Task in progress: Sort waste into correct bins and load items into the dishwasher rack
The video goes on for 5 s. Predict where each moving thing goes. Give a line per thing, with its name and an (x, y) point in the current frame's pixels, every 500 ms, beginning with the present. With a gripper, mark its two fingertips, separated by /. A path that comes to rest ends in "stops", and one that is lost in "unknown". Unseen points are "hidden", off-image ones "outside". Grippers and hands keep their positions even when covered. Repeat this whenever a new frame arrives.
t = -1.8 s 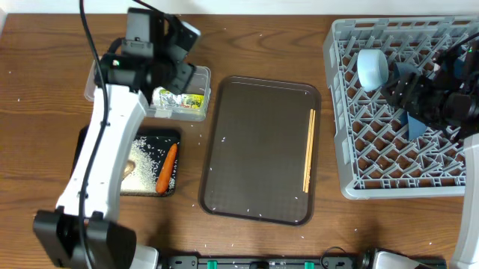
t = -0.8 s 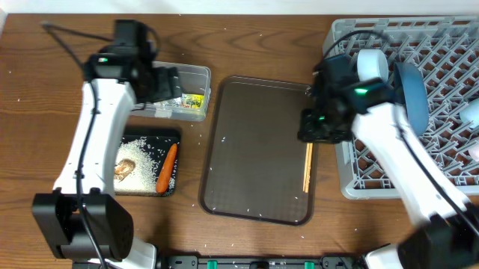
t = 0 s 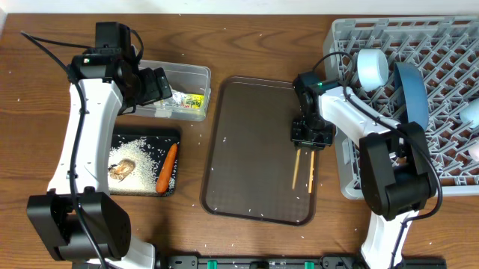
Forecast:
wooden chopstick: (299, 149) (301, 144) (324, 96) (439, 87) (455, 88) (427, 119) hidden (421, 127) stops
wooden chopstick: (312, 151) (312, 151) (312, 151) (312, 151) (312, 151) (312, 151) (312, 151) (312, 151) (312, 151) (309, 152) (330, 123)
dark blue plate: (411, 101) (411, 101) hidden (411, 101) (411, 101) (395, 104) (387, 108) (384, 111) stops
robot's right gripper: (300, 148)/(309, 149) (302, 141)/(302, 141) (335, 92)/(335, 92) (461, 75)/(461, 75) (461, 82)/(461, 82) (425, 96)/(458, 95) (319, 72)/(362, 59) (295, 126)/(307, 125) (296, 139)/(308, 139) (298, 146)/(313, 145) (303, 143)/(303, 143)

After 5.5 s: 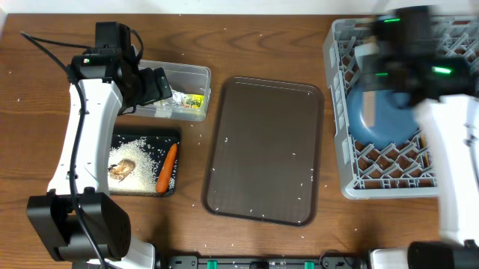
wooden chopstick: (369, 73) (414, 86) (441, 94) hidden (413, 86) stops
robot's left gripper: (130, 102)/(165, 91) (130, 102)/(165, 91) (130, 102)/(165, 91) (130, 102)/(165, 91) (130, 102)/(165, 91) (130, 102)/(165, 90) (130, 102)/(165, 91) (130, 102)/(165, 91) (130, 102)/(165, 91) (128, 98)/(166, 89) (101, 92)/(151, 90)
robot's right gripper: (370, 69)/(370, 69) (471, 72)/(471, 72) (430, 78)/(456, 76) (344, 79)/(387, 62) (362, 116)/(414, 100) (365, 138)/(415, 130) (352, 160)/(397, 155) (350, 153)/(393, 150) stops

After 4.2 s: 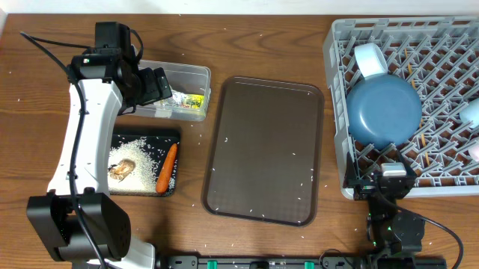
robot's left gripper: (130, 102)/(165, 91) (118, 74)/(161, 68) (95, 112)/(147, 111) (106, 143)/(153, 140) (125, 152)/(166, 150) stops

